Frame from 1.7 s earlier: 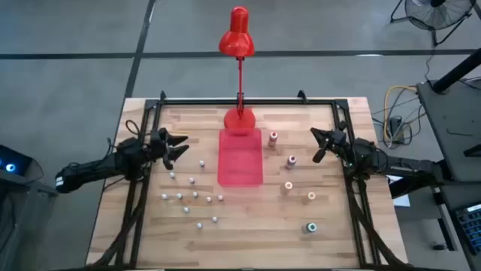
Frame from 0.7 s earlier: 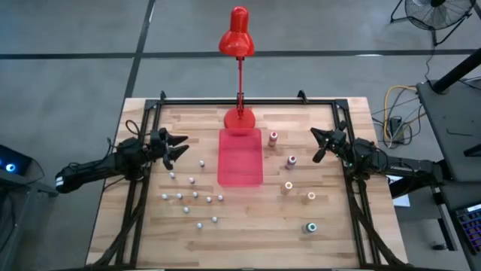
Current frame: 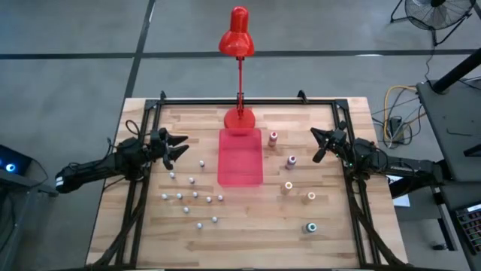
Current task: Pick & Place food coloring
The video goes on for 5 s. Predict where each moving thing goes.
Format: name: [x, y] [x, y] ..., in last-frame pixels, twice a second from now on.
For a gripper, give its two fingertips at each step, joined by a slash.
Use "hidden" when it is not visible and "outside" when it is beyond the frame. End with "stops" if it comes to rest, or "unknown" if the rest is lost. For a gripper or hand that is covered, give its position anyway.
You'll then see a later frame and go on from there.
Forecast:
robot's right gripper: [311, 129]/[311, 129] [311, 129]/[311, 129] [307, 134]/[310, 130] [302, 139]/[310, 129] [303, 134]/[313, 122] [299, 121]/[309, 107] [293, 116]/[303, 102] [283, 115]/[292, 101] [277, 123]/[284, 110] [272, 134]/[279, 121] [271, 141]/[276, 128]

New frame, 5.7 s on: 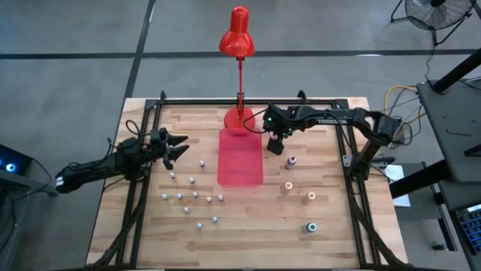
red food coloring bottle: [273, 139] [273, 139] [273, 139] [273, 139] [273, 139] [272, 139] [272, 139] [272, 138] [272, 136] [273, 130] [274, 127]
robot's right gripper: [269, 143]/[274, 131] [270, 142]/[275, 131] [271, 142]/[273, 135] [269, 140]/[272, 134] [269, 139]/[270, 135] [268, 141]/[271, 133] [266, 142]/[270, 132] [265, 140]/[268, 132] [266, 138]/[268, 133] [271, 131]/[273, 125] [274, 126]/[275, 120]

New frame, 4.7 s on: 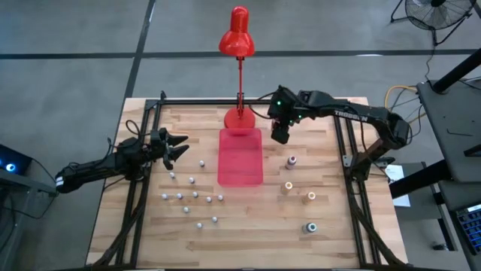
red food coloring bottle: [274, 126] [274, 127] [261, 125] [250, 126] [252, 132] [253, 135] stops
robot's right gripper: [273, 127]/[275, 121] [272, 128]/[272, 122] [259, 127]/[259, 121] [250, 130]/[249, 124] [250, 136]/[250, 130] [250, 137]/[250, 131] [251, 138]/[252, 133] [250, 139]/[251, 132] [251, 135]/[252, 127] [258, 128]/[260, 120] [266, 128]/[271, 117]

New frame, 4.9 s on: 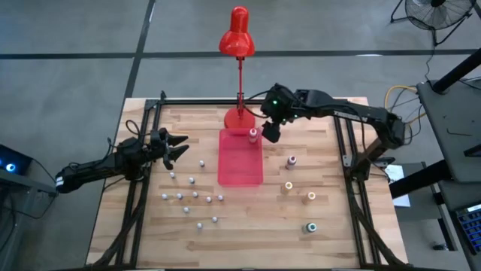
purple food coloring bottle: [291, 163] [291, 163] [291, 163] [291, 163] [291, 163] [291, 163] [291, 163] [291, 163] [291, 156] [290, 148] [282, 143]
robot's right gripper: [263, 126]/[267, 116] [285, 143]/[289, 125] [296, 157]/[298, 140] [293, 164]/[295, 147] [289, 168]/[290, 152] [286, 170]/[287, 154] [287, 168]/[288, 157] [288, 165]/[288, 159] [288, 158]/[288, 151] [291, 149]/[291, 142] [281, 144]/[281, 138]

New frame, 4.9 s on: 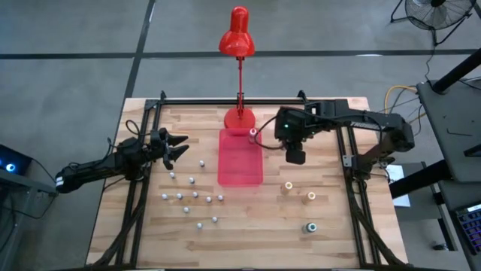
purple food coloring bottle: [285, 144] [268, 140] [256, 139] [253, 142] [253, 146] stops
robot's right gripper: [284, 145]/[284, 138] [267, 141]/[266, 134] [255, 142]/[253, 135] [252, 146]/[251, 140] [251, 149]/[250, 143] [250, 150]/[250, 144] [250, 150]/[250, 144] [250, 150]/[250, 144] [250, 151]/[250, 142] [251, 146]/[252, 134] [259, 146]/[260, 129]

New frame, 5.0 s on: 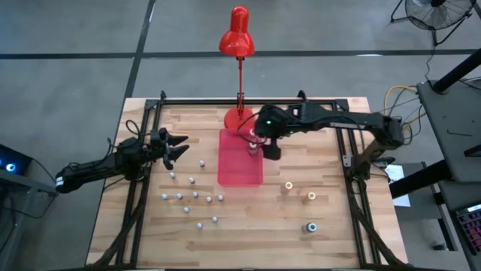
robot's right gripper: [259, 146]/[260, 129] [285, 164]/[288, 146] [286, 173]/[294, 156] [285, 186]/[295, 171] [283, 198]/[291, 182] [284, 197]/[290, 182] [283, 195]/[288, 183] [285, 191]/[287, 186] [287, 190]/[288, 184] [281, 173]/[282, 167] [265, 153]/[266, 146]

